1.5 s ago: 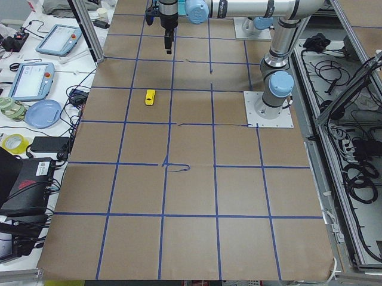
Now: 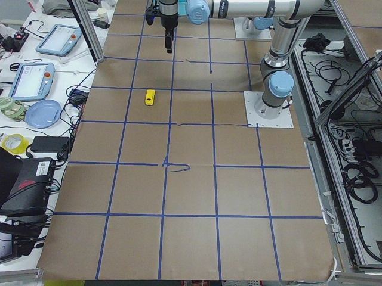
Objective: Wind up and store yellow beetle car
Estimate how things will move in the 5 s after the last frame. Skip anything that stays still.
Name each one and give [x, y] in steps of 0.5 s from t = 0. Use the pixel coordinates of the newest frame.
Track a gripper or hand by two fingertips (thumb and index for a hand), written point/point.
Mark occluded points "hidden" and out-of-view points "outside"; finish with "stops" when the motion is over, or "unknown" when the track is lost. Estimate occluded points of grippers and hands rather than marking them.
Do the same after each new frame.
robot's left gripper: [170, 53]/[172, 41] [170, 54]/[172, 42] [169, 56]/[171, 43] [169, 57]/[171, 45] [170, 59]/[171, 46] [170, 59]/[170, 47] [171, 57]/[172, 45] [172, 58]/[173, 46] [171, 62]/[168, 50] [166, 71]/[157, 60] [163, 80]/[152, 71]

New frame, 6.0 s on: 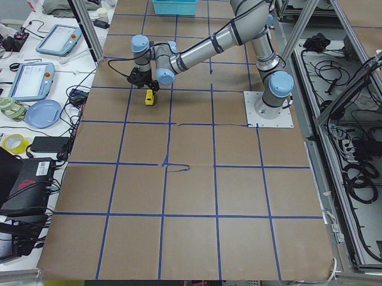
yellow toy beetle car: [150, 97] [149, 97] [149, 97] [149, 97] [151, 97] [153, 97] [154, 99] [153, 102] [153, 104] stops
robot's left gripper: [152, 96]/[139, 91] [153, 98]/[139, 94] [155, 98]/[141, 95] [153, 98]/[146, 97] [155, 97]/[148, 96] [158, 97]/[151, 96] [158, 100]/[151, 99] [157, 103]/[150, 102] [157, 105]/[150, 105] [157, 108]/[150, 107] [156, 109]/[149, 109]

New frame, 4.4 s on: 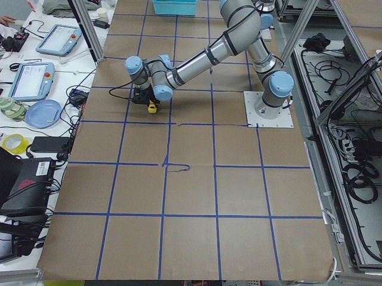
yellow toy beetle car: [153, 105] [153, 108] [154, 96] [156, 81] [159, 62] hidden hidden hidden [162, 38] stops
robot's left gripper: [157, 107]/[150, 106] [157, 109]/[149, 109] [155, 106]/[143, 105] [157, 99]/[142, 98] [155, 93]/[142, 86] [158, 66]/[153, 55] [168, 52]/[167, 40] [164, 50]/[165, 38] [165, 50]/[167, 39] [169, 52]/[171, 41] [172, 53]/[173, 42]
robot's right gripper: outside outside outside outside outside outside outside outside outside [170, 14]/[163, 6] [171, 27]/[159, 23]

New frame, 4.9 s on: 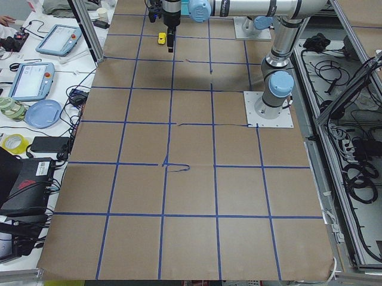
robot's left gripper: [171, 53]/[173, 42] [172, 53]/[174, 42] [173, 54]/[175, 43] [174, 54]/[175, 43] [174, 54]/[176, 43] [175, 55]/[177, 44] [177, 58]/[178, 47] [177, 59]/[179, 49] [177, 59]/[179, 49] [177, 59]/[178, 49] [177, 56]/[178, 44]
robot's right gripper: [171, 26]/[160, 21] [171, 29]/[158, 28] [169, 34]/[156, 34] [168, 36]/[156, 36] [166, 38]/[159, 38] [163, 31]/[157, 30] [164, 7]/[158, 6] outside outside [181, 1]/[176, 1] outside/[174, 0]

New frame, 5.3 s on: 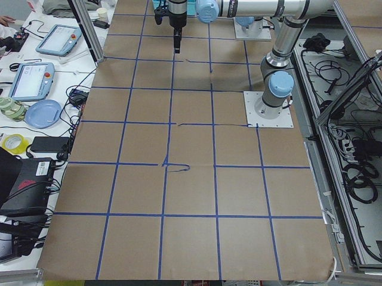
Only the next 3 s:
person's hand: [16, 20]/[14, 23] [16, 20]/[14, 23] [16, 20]/[14, 23] [16, 20]/[14, 23] [16, 17]/[15, 19] [16, 12]/[16, 10] [17, 7]/[17, 1]

